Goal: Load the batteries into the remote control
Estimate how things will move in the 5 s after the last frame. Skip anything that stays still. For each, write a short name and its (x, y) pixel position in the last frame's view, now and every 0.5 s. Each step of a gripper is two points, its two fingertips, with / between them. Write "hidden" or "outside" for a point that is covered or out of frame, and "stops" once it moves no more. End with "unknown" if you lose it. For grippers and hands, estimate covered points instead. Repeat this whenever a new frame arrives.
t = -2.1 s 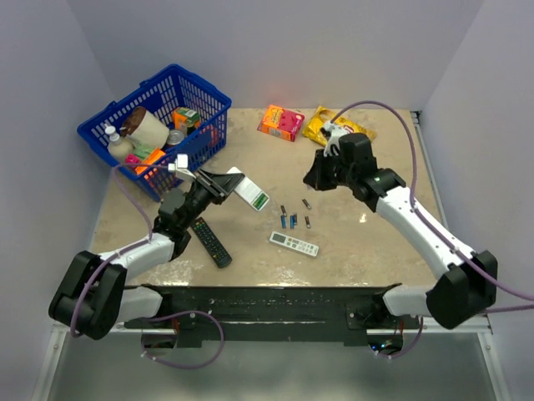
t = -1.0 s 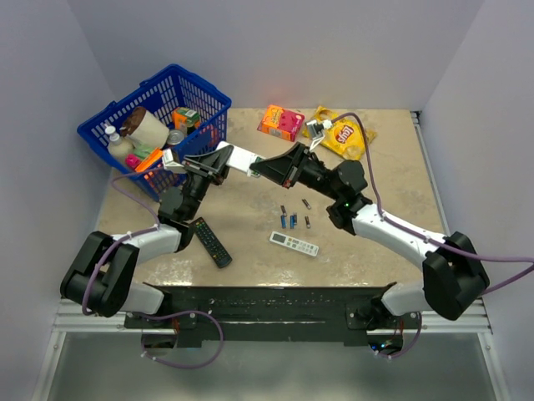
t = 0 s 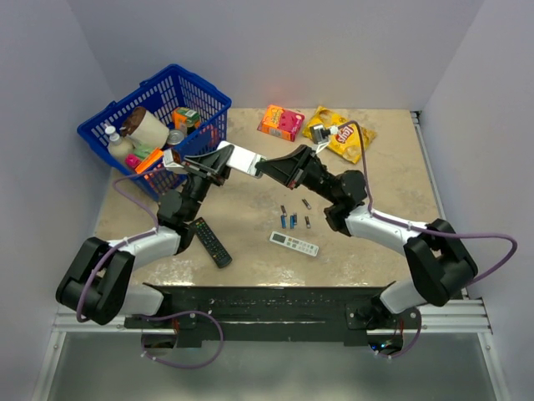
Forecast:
robot's right gripper: (256, 164)/(256, 164) (259, 166)/(259, 166) (263, 168)/(263, 168) (265, 170)/(265, 169) stops

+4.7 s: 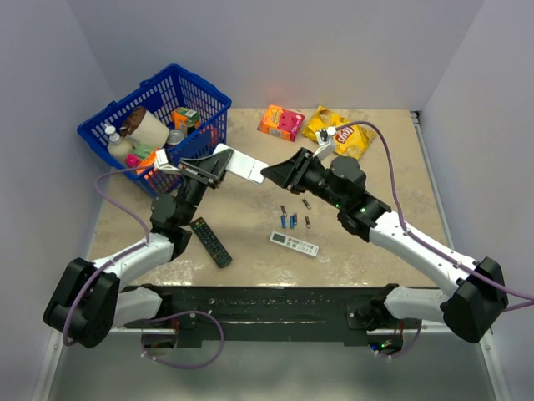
white remote with green batteries: (241, 164) (241, 162) (241, 162) (242, 164) (243, 169) (242, 173) (234, 184) (213, 196) (194, 189) (183, 180) (183, 181)
small white battery cover: (259, 172) (264, 175) (266, 179) (266, 180) (260, 211) (248, 264) (242, 297) (246, 294) (246, 294) hidden hidden
robot's left gripper: (232, 151)/(231, 149) (232, 149)/(231, 147) (232, 149)/(232, 148) (234, 150)/(233, 149) (239, 155)/(238, 153) (242, 160)/(241, 158) (225, 169)/(227, 168) (207, 187)/(211, 186) (187, 176)/(191, 174) (173, 167)/(178, 165) (173, 168)/(178, 166)
robot's right gripper: (263, 170)/(267, 172) (261, 172)/(268, 174) (261, 172)/(266, 174) (261, 170)/(267, 173) (261, 173)/(267, 176) (261, 175)/(268, 178) (271, 185)/(284, 184) (260, 247)/(268, 235) (250, 293)/(252, 276) (244, 301)/(244, 283) (248, 301)/(247, 286)

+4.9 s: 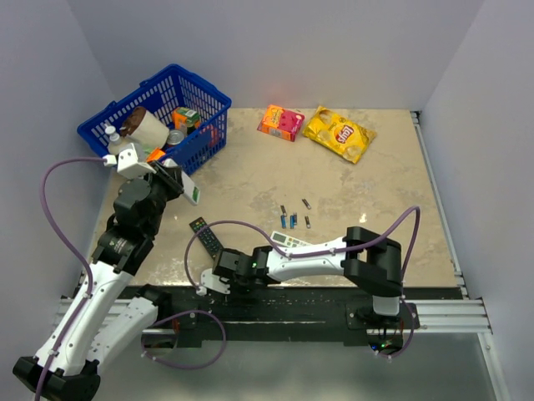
robot's right gripper: (248, 301)/(247, 285) (248, 300)/(248, 291) (248, 299)/(248, 292) (247, 288)/(247, 282) (250, 264)/(250, 262) (250, 280)/(251, 272) (246, 282)/(247, 275) (248, 288)/(249, 282) (250, 287)/(250, 287) (248, 284)/(248, 283) (248, 288)/(249, 285)

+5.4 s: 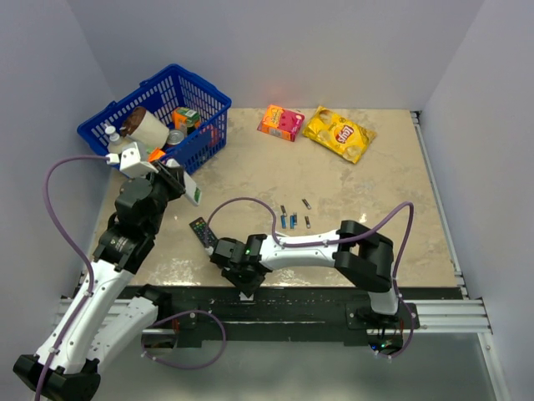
white remote with green batteries: (184, 182) (185, 184) (187, 185) (188, 188) (190, 191) (193, 193) (212, 207) (227, 212) (207, 206) (171, 198) (164, 204)
small white battery cover: (246, 292) (246, 292) (246, 292) (245, 292) (244, 292) hidden hidden hidden hidden hidden (246, 228)
robot's left gripper: (176, 168)/(180, 167) (175, 169)/(180, 168) (178, 170)/(183, 169) (181, 175)/(186, 174) (183, 176)/(188, 175) (183, 177)/(188, 176) (205, 193)/(209, 192) (219, 202)/(221, 199) (206, 198)/(208, 195) (158, 187)/(161, 184) (152, 194)/(155, 190)
robot's right gripper: (248, 295)/(252, 290) (252, 296)/(256, 292) (248, 294)/(253, 290) (248, 294)/(250, 294) (251, 288)/(251, 288) (254, 260)/(254, 260) (260, 207)/(260, 207) (262, 195)/(262, 195) (264, 196)/(264, 196) (262, 208)/(262, 208) (253, 232)/(254, 231)

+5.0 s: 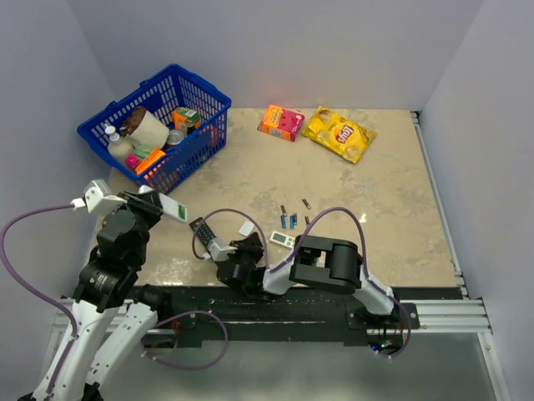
white remote with green batteries: (164, 204) (163, 204) (166, 203) (168, 203) (169, 203) (172, 201) (178, 202) (199, 207) (220, 202) (229, 195) (229, 191)
robot's left gripper: (151, 193)/(155, 190) (152, 193)/(156, 190) (155, 192)/(159, 189) (157, 191)/(161, 189) (158, 190)/(162, 188) (161, 188)/(165, 186) (167, 189)/(171, 186) (192, 196)/(195, 194) (215, 191)/(218, 189) (223, 180)/(224, 179) (224, 177)/(225, 176)
robot's right gripper: (253, 233)/(254, 232) (246, 246)/(257, 231) (249, 232)/(267, 218) (243, 243)/(259, 223) (246, 240)/(257, 222) (245, 236)/(253, 223) (249, 237)/(256, 226) (255, 231)/(262, 219) (252, 213)/(260, 200) (251, 209)/(259, 196) (249, 207)/(257, 194)

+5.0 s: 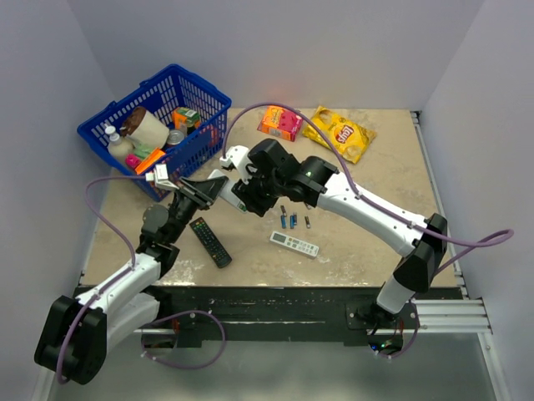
robot's right gripper: (249, 207)/(257, 194) (250, 212)/(258, 199) (247, 214)/(256, 200) (246, 213)/(254, 200) (246, 214)/(254, 200) (246, 213)/(255, 198) (245, 213)/(254, 196) (244, 213)/(254, 195) (242, 214)/(254, 193) (237, 213)/(253, 186) (227, 196)/(248, 169)

